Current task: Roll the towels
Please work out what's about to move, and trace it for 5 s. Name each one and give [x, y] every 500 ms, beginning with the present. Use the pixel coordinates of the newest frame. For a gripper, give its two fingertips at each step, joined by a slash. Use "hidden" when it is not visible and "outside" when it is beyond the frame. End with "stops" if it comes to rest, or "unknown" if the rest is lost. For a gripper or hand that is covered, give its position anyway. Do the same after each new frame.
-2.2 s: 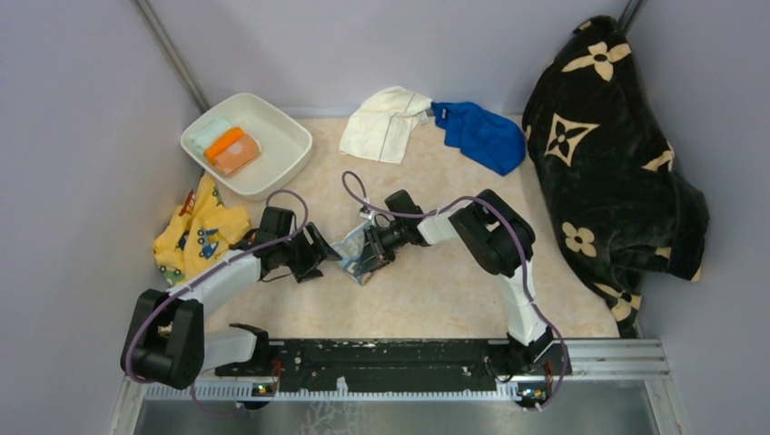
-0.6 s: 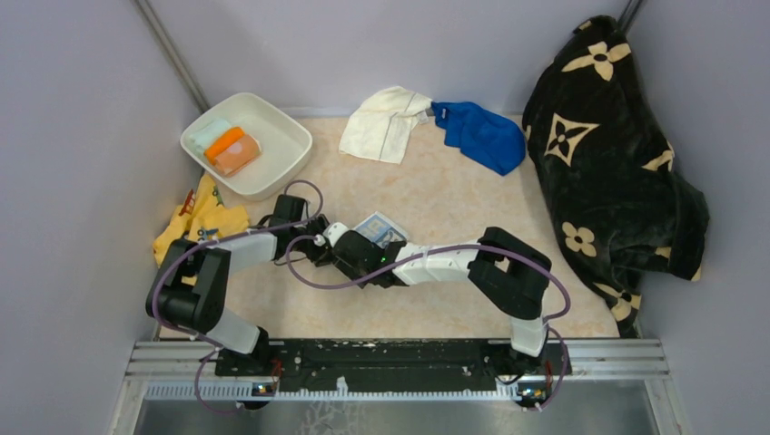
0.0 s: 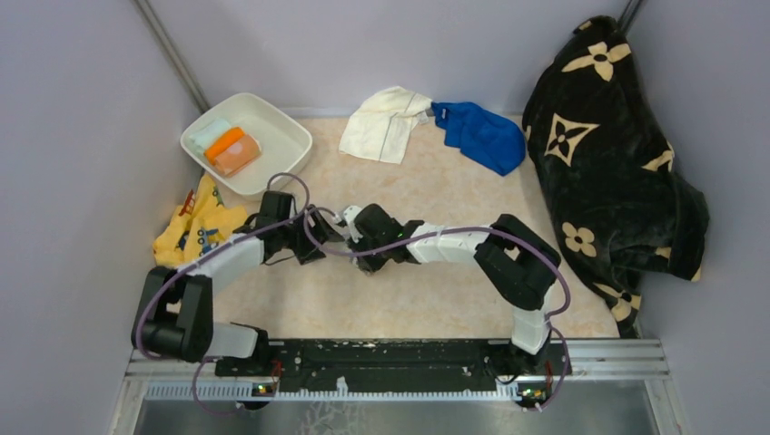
robot's left gripper: [326, 253]/[342, 238] [324, 266]/[339, 251] [336, 262]/[349, 249] [343, 257]/[355, 246] [344, 257]/[355, 246] [341, 257]/[356, 243] [324, 262]/[342, 245] [335, 261]/[346, 251] [339, 258]/[348, 250] [341, 257]/[350, 249] [343, 256]/[355, 245]
robot's right gripper: [362, 265]/[364, 263] [359, 270]/[361, 270] [360, 267]/[364, 267] [362, 263]/[376, 252] [362, 273]/[373, 258] [363, 263]/[364, 262] [355, 266]/[356, 266] [355, 265]/[358, 266] [353, 259]/[367, 248] [352, 273]/[363, 258] [360, 263]/[362, 260]

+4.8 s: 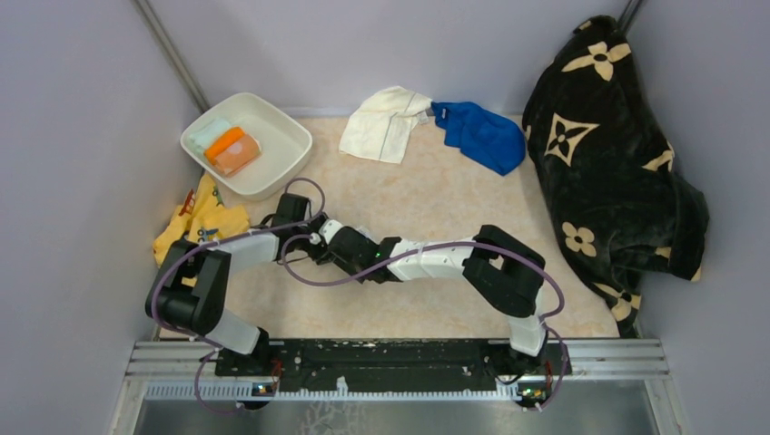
blue patterned towel: [360, 250] [361, 250] [359, 256] [360, 257] [358, 248] [324, 192] [286, 154] [263, 159] [259, 168] [248, 167] [246, 167]
robot's left gripper: [342, 256]/[352, 247] [334, 255]/[351, 239] [338, 264]/[352, 246] [352, 264]/[362, 251] [359, 255]/[363, 251] [327, 188]/[333, 187] [283, 149]/[290, 151] [260, 160]/[266, 162] [260, 174]/[265, 176] [241, 168]/[246, 171] [236, 164]/[248, 172]
robot's right gripper: [357, 268]/[364, 258] [360, 260]/[362, 258] [357, 266]/[359, 266] [358, 268]/[359, 268] [360, 264]/[364, 264] [378, 253]/[396, 245] [393, 263]/[411, 253] [396, 267]/[415, 258] [393, 264]/[412, 255] stops

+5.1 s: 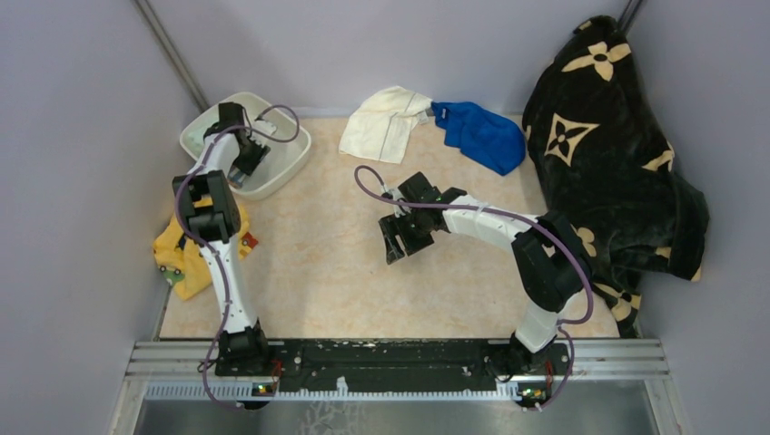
cream white towel: [384, 124] [384, 124] [384, 124] [384, 130] [385, 137] [386, 144] [389, 168] [391, 197] [392, 204] [387, 205] [379, 206]
robot's left gripper: [236, 165]/[249, 174] [231, 161]/[253, 175] [217, 134]/[248, 146] [309, 137]/[339, 142] [349, 144]/[375, 147] [380, 164]/[380, 164] [369, 241]/[382, 246] [403, 259]/[417, 271] [400, 255]/[415, 267] [403, 256]/[403, 256] [375, 212]/[375, 212]
robot's right gripper: [389, 261]/[407, 253] [390, 258]/[408, 249] [403, 239]/[424, 230] [439, 211]/[467, 208] [457, 233]/[488, 232] [456, 236]/[487, 236] [453, 229]/[483, 230] [474, 238]/[508, 243] [474, 242]/[508, 249] [460, 241]/[493, 245] [436, 231]/[464, 231]

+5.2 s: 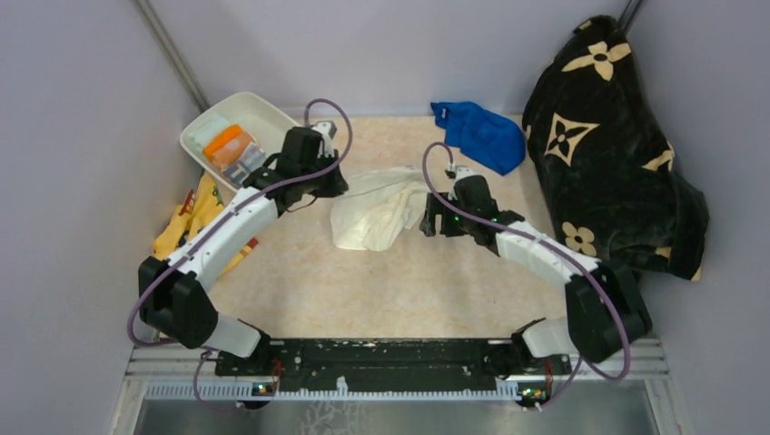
cream white towel: [377, 207] [367, 210] [360, 212] [382, 221] [413, 227] [416, 225] [410, 220] [409, 210] [409, 198] [421, 198] [413, 194]
robot's left gripper: [347, 187]/[347, 187] [319, 191]/[319, 191] [308, 190]/[308, 190] [285, 193]/[285, 193] [283, 221]/[283, 221] [293, 237]/[293, 237] [295, 235]/[295, 235] [296, 237]/[296, 237] [292, 232]/[292, 232] [301, 201]/[301, 201] [274, 158]/[274, 158]
robot's right gripper: [421, 226]/[447, 224] [408, 219]/[426, 219] [406, 221]/[417, 220] [489, 228]/[490, 228] [521, 191]/[522, 191] [495, 211]/[510, 214] [484, 244]/[498, 248] [483, 248]/[495, 251] [503, 224]/[504, 224] [542, 153]/[544, 153] [554, 162]/[556, 162]

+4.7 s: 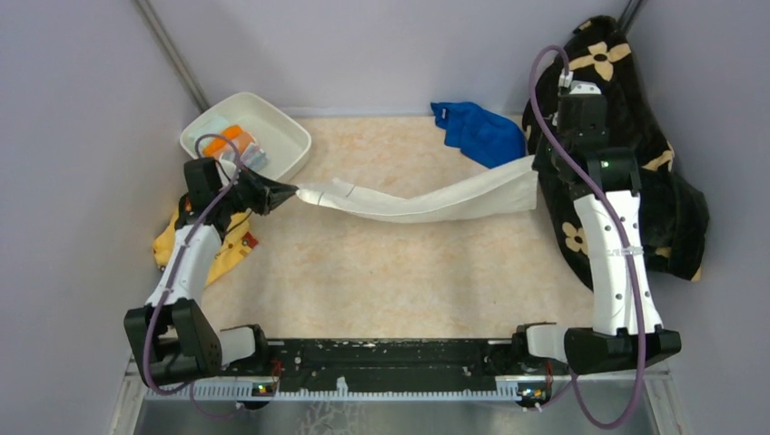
cream white towel: [427, 199] [407, 191] [401, 227] [407, 223] [410, 213] [409, 220] [410, 230] stops
robot's left gripper: [296, 187]/[296, 187] [255, 151]/[255, 151] [257, 190]/[257, 190] [299, 180]/[299, 180] [310, 162]/[310, 162] [305, 193]/[305, 193] [302, 233]/[302, 233] [303, 245]/[303, 245] [289, 227]/[301, 220] [314, 214]/[317, 213] [303, 213]/[310, 211]
robot's right gripper: [544, 158]/[545, 158] [564, 170]/[565, 170] [546, 186]/[547, 187] [523, 177]/[524, 178] [520, 166]/[521, 166] [524, 201]/[525, 202] [527, 246]/[528, 246] [519, 256]/[524, 259] [514, 218]/[531, 227] [497, 216]/[507, 221] [496, 211]/[506, 217]

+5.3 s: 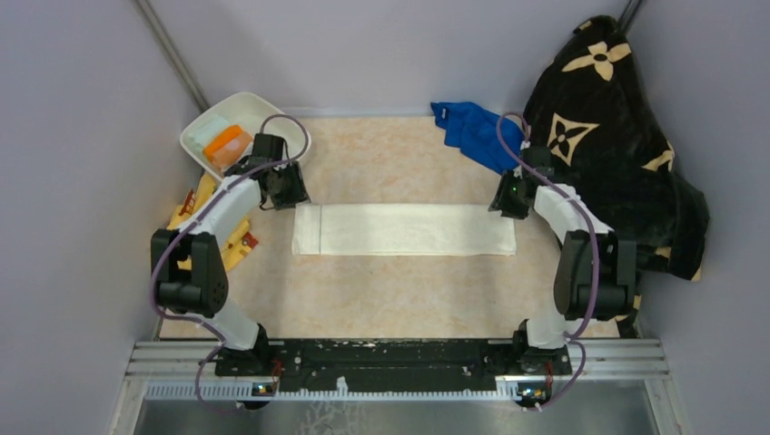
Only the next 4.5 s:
robot's left gripper: [296, 205]/[310, 201] [293, 239]/[303, 236] [296, 247]/[300, 246] [290, 230]/[290, 230] [292, 236]/[292, 236] [292, 239]/[292, 239] stops
robot's right gripper: [492, 210]/[503, 214] [491, 236]/[502, 240] [494, 236]/[506, 241] [497, 238]/[508, 242] [505, 248]/[518, 254] [492, 244]/[504, 252] [490, 240]/[502, 248] [492, 239]/[504, 247] [492, 242]/[505, 252] [499, 242]/[511, 251]

